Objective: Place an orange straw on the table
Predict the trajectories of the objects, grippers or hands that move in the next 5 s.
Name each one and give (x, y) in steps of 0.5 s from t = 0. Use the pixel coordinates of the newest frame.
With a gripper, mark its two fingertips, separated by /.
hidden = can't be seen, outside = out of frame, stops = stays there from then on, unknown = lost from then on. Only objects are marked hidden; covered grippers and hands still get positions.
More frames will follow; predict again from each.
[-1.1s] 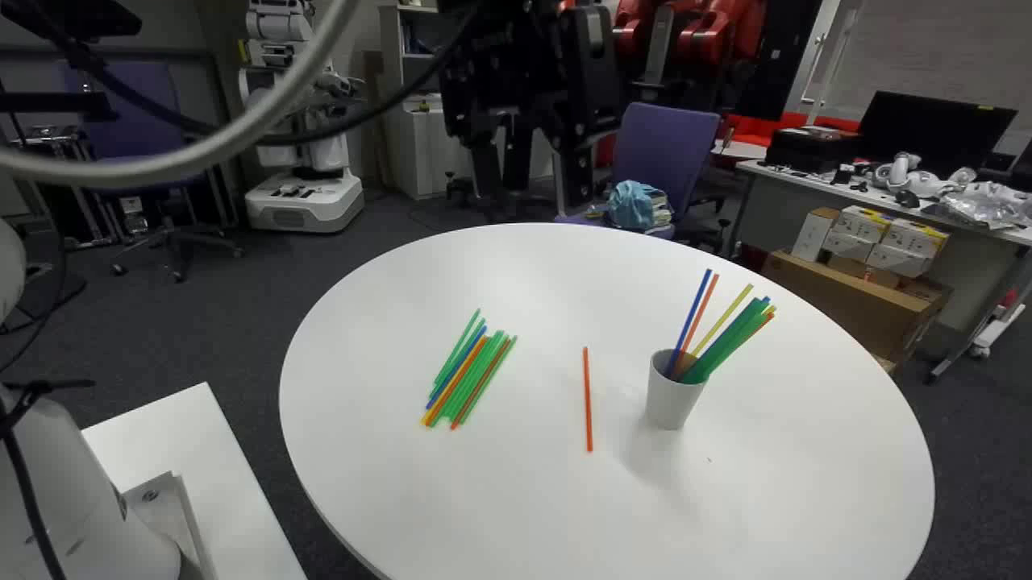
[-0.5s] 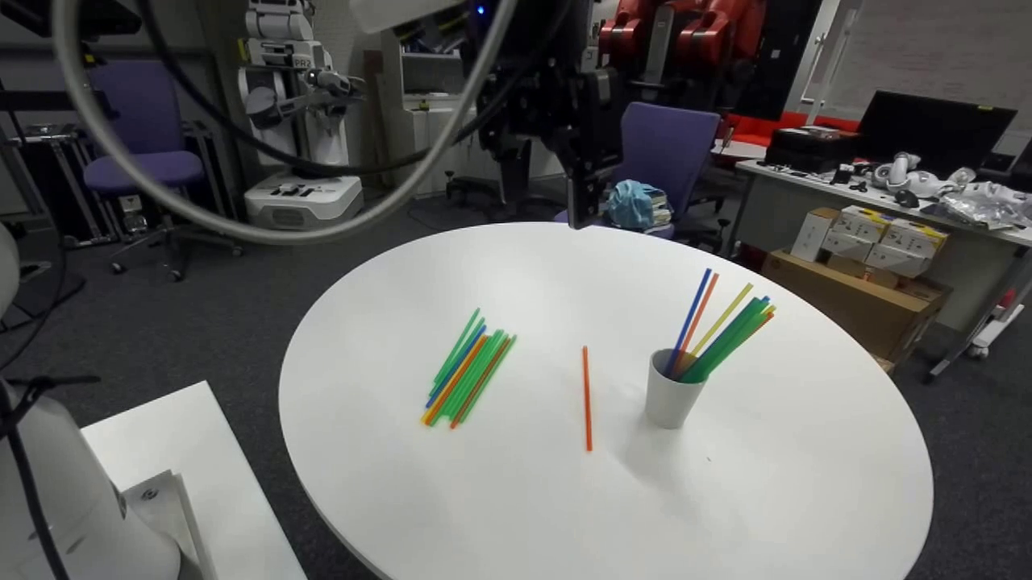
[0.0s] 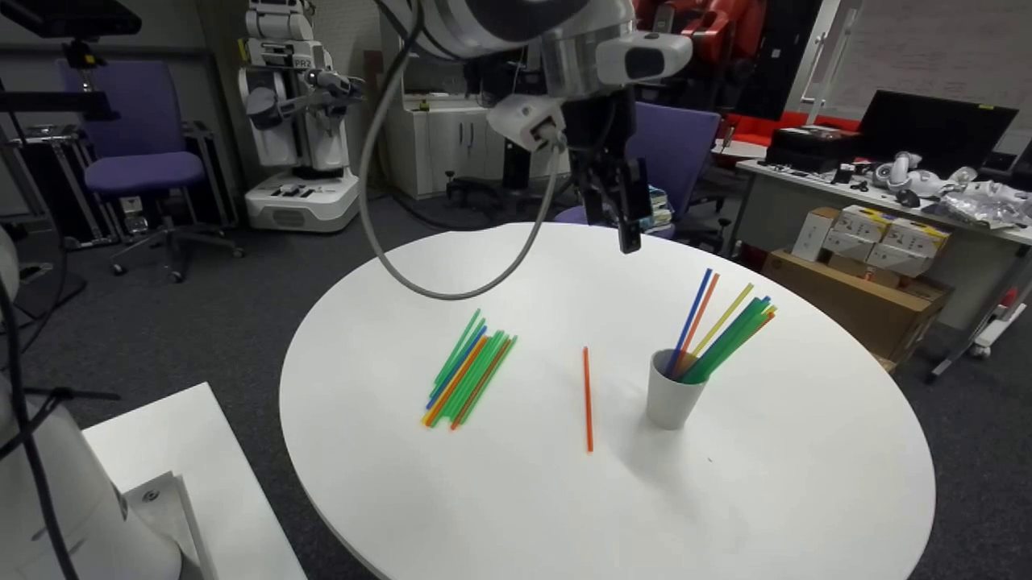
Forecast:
orange straw: (687, 345) (687, 345) (687, 345) (687, 345) (687, 345) (687, 345) (687, 342) (698, 323) (710, 304) (700, 295) (665, 300)
black robot gripper: (595, 222)/(630, 250) (621, 229)/(652, 255) (627, 239)/(652, 264) (636, 248)/(653, 272) (669, 265)/(685, 287) (689, 274)/(706, 290) (708, 279)/(716, 288) (725, 256)/(731, 263) (741, 233)/(747, 237) (735, 224)/(740, 227) (704, 231)/(710, 234)

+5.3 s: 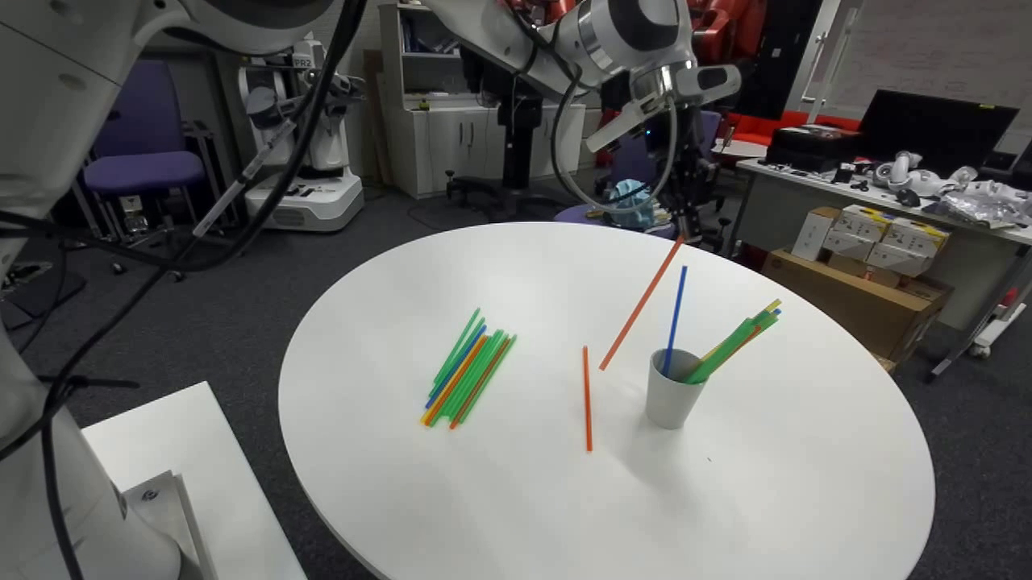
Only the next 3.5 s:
orange straw: (642, 303) (568, 324) (522, 342) (514, 356) (489, 375) (492, 386) (491, 397) (490, 409)
black robot gripper: (684, 235)/(690, 238) (616, 266)/(622, 271) (569, 290)/(574, 294) (551, 301)/(558, 304) (525, 317)/(533, 320) (519, 323)/(528, 325) (519, 304)/(546, 315) (518, 285)/(563, 305)

